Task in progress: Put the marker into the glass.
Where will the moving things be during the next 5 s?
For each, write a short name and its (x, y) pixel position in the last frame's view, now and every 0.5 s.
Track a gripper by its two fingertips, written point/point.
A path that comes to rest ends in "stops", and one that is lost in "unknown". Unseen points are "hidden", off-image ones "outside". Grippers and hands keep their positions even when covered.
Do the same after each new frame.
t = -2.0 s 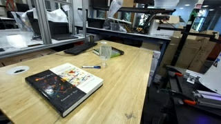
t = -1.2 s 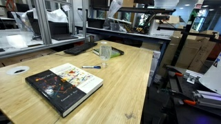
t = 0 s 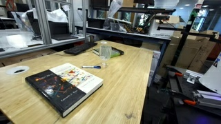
gripper: outside (135, 6)/(135, 8) (112, 24)/(114, 27) (106, 32)/(111, 35) (105, 37)/(109, 39) (97, 47)/(99, 48) (95, 53)/(96, 56) (90, 55)/(91, 59) (88, 62)/(88, 67) (89, 63)/(90, 69) (91, 64)/(92, 68)

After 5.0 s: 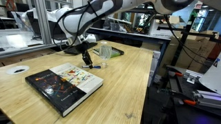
blue and white marker: (91, 67) (91, 66) (88, 63) (77, 42) (75, 38) (78, 37) (85, 39) (102, 38) (112, 31) (109, 30) (103, 36)
gripper: (91, 64)/(92, 68) (92, 65)/(92, 66) (89, 64)/(89, 64) (77, 42)/(77, 42) (74, 33)/(73, 33) (76, 38)/(75, 38) (83, 41)/(83, 41) (102, 40)/(102, 40) (114, 30)/(114, 30) (110, 29)/(110, 29) (102, 36)/(102, 37)

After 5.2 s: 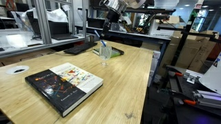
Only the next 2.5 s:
blue and white marker: (100, 38) (100, 41) (101, 46) (103, 50) stops
gripper: (101, 39)/(101, 39) (100, 43)/(100, 43) (100, 43)/(100, 43) (101, 43)/(101, 44) (102, 42)/(103, 45) (107, 37)/(107, 38)

